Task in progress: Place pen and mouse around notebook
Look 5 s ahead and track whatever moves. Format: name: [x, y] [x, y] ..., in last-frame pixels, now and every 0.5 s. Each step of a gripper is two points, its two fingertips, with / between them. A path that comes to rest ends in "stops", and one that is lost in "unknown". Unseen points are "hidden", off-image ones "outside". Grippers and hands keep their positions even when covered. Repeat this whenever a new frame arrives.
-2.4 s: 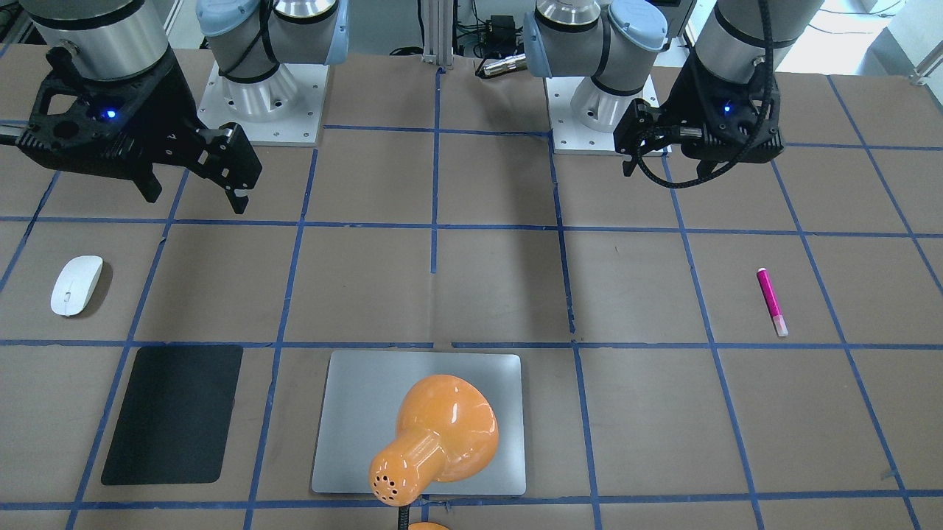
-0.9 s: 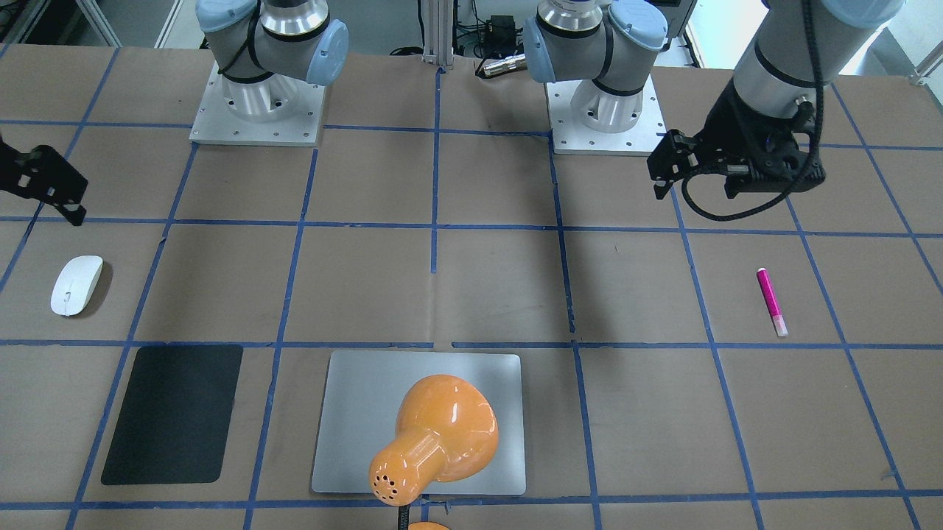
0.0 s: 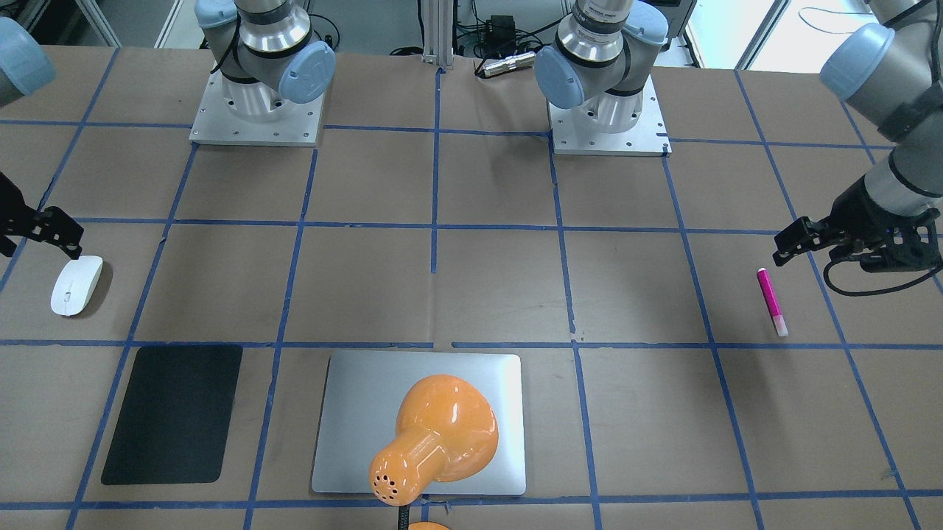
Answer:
white computer mouse: [77, 284] [77, 284] [77, 284] [76, 285] [73, 286] [76, 297] [89, 325] [102, 352] [148, 405] [161, 412] [168, 411]
pink pen with white cap: [772, 302] [772, 302] [772, 302] [772, 302] [773, 302] [771, 304] [763, 311] [755, 318] [662, 324] [569, 315] [478, 302]
robot's left gripper: [828, 259]/[776, 261] [819, 279]/[773, 282] [813, 297]/[769, 300] [796, 302]/[762, 305] [786, 304]/[758, 306] [776, 307]/[768, 307] [781, 310]/[773, 311] [753, 322]/[747, 326] [673, 327]/[668, 333] [565, 321]/[561, 328] [488, 303]/[484, 311]
robot's right gripper: [74, 255]/[13, 252] [100, 273]/[45, 272] [97, 281]/[43, 280] [102, 283]/[53, 282] [97, 284]/[55, 283] [94, 286]/[59, 285] [94, 299]/[56, 299] [138, 351]/[97, 350] [178, 401]/[138, 401] [188, 407]/[150, 406] [196, 408]/[143, 407]

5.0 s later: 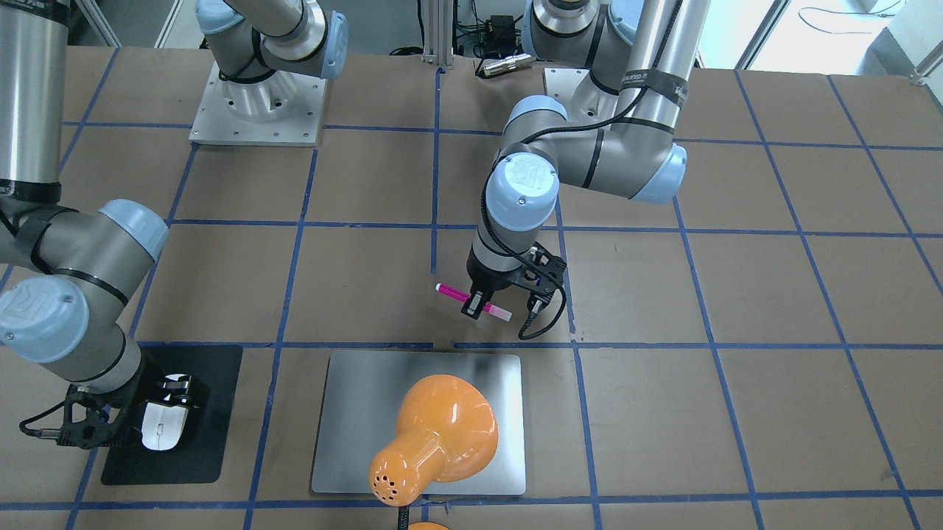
pink pen with white cap: [473, 302] [449, 298] [427, 295] stops
robot's left gripper: [486, 303]/[482, 310] [447, 298]/[444, 306] [435, 289]/[426, 308] [459, 287]/[431, 323] [531, 299]/[490, 329] [634, 283]/[583, 302] [703, 250]/[642, 258] [689, 203]/[624, 206] [667, 183]/[600, 179] [677, 179]/[611, 175] [676, 177]/[611, 175]
robot's right gripper: [196, 407]/[142, 407] [195, 372]/[129, 370] [216, 265]/[140, 261] [226, 216]/[147, 211] [225, 201]/[145, 193] [235, 194]/[156, 187] stops

